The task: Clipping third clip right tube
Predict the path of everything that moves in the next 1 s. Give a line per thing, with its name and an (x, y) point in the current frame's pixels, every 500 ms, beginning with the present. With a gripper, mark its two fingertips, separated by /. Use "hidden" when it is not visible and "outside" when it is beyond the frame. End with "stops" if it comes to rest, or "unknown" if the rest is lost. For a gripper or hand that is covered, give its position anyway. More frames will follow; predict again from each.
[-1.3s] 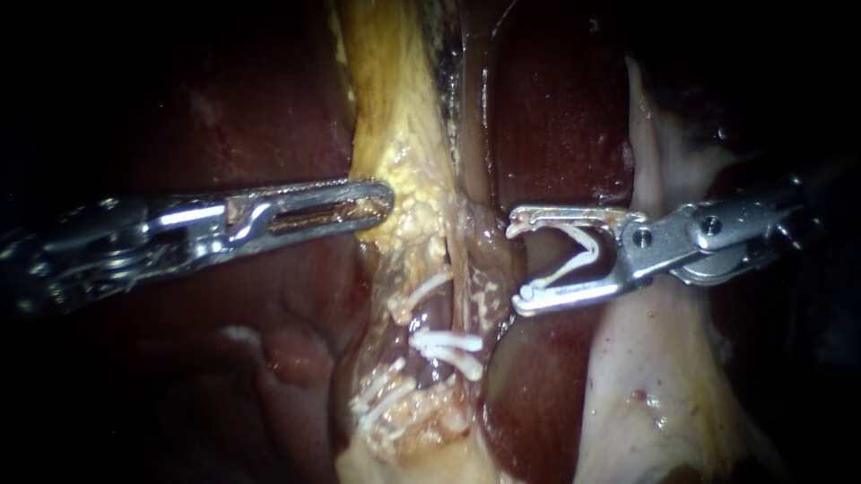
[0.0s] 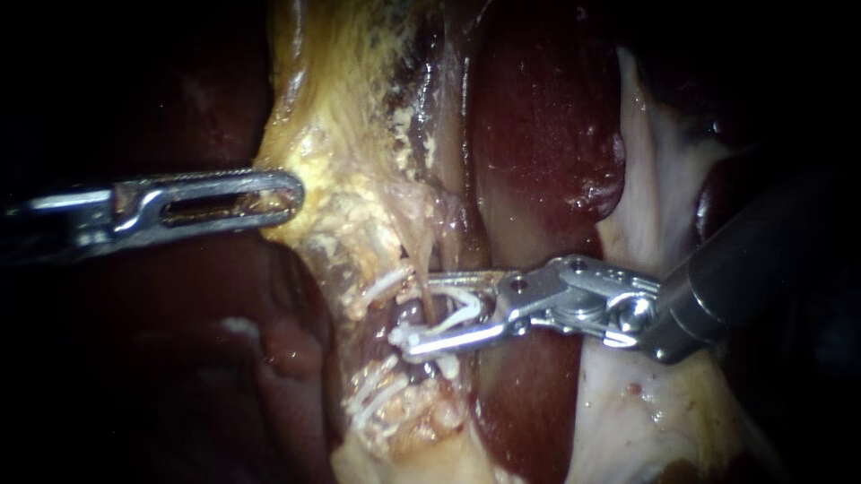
white surgical clip: (443, 308) (415, 319) (396, 305)
right gripper: (410, 280)/(408, 350) (369, 296)/(381, 355) (347, 291)/(353, 323)

